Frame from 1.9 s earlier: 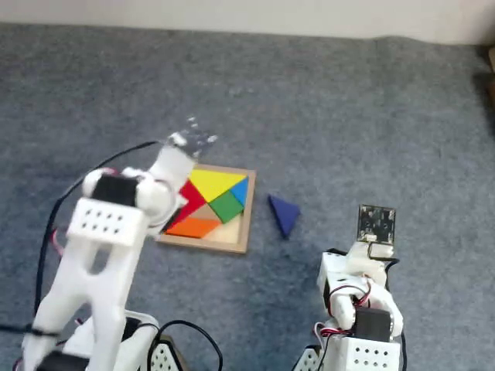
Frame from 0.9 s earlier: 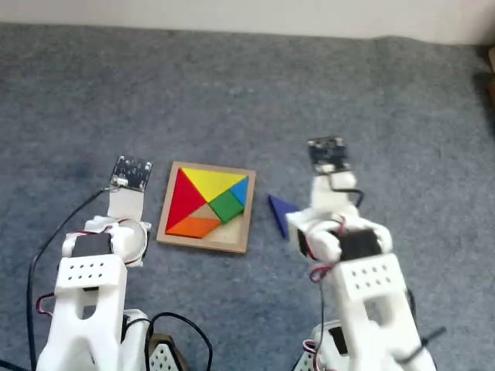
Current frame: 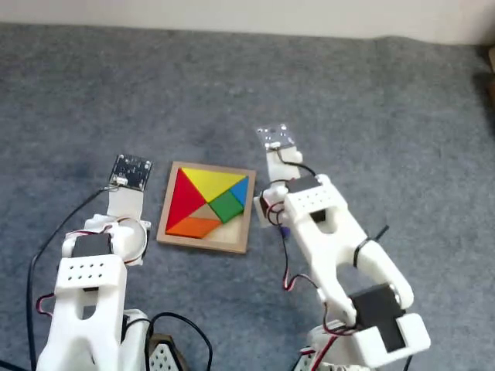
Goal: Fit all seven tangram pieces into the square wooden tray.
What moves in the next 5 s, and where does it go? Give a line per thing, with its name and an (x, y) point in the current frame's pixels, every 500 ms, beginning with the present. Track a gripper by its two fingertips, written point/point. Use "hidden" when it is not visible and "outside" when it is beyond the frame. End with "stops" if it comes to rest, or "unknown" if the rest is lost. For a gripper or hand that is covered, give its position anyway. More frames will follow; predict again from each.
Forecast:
purple triangle tangram piece: (285, 214) (285, 214) (285, 214) (285, 214) (283, 210) (279, 203) hidden hidden hidden (279, 210) (278, 218)
right gripper: (297, 209)/(271, 216) (296, 209)/(271, 216) (295, 209)/(272, 217) (295, 209)/(274, 217) (294, 205)/(275, 213) (293, 199)/(276, 207) (288, 196)/(271, 205) (284, 197)/(265, 208) (283, 199)/(265, 212) (285, 200)/(266, 213) (286, 204)/(265, 214)

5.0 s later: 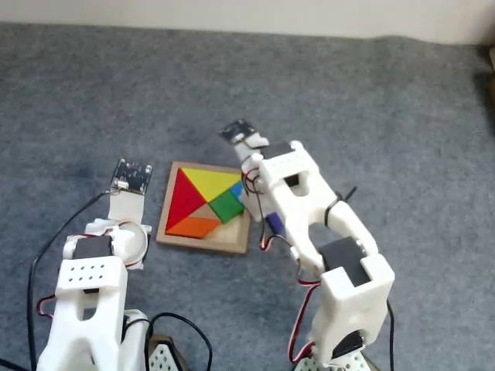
purple triangle tangram piece: (278, 218) (278, 218) (276, 220) (274, 223) (271, 227) (269, 230) (269, 232) (269, 234) (269, 234) (269, 234) (268, 222)
right gripper: (286, 204)/(265, 214) (286, 205)/(264, 215) (284, 209)/(262, 217) (282, 212)/(261, 220) (279, 217)/(258, 224) (277, 221)/(257, 228) (278, 224)/(258, 229) (279, 227)/(259, 230) (279, 226)/(259, 229) (278, 229)/(259, 231) (279, 219)/(261, 218)

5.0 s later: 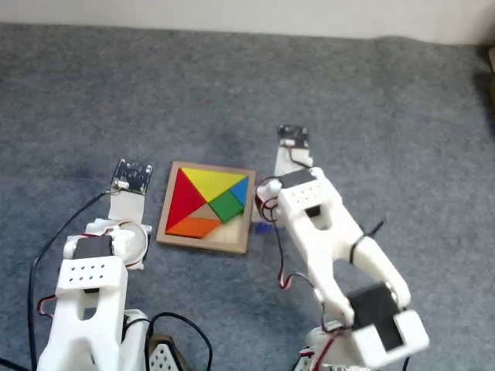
purple triangle tangram piece: (268, 222) (246, 228) (234, 230) (230, 230) stops
right gripper: (279, 219)/(261, 218) (258, 224)/(240, 223) (246, 227)/(228, 226) (241, 228)/(223, 226) (241, 226)/(218, 223) (252, 217)/(230, 216) (292, 215)/(269, 217) (333, 233)/(309, 230) (339, 245)/(306, 239) (344, 254)/(305, 242) (346, 257)/(306, 240)

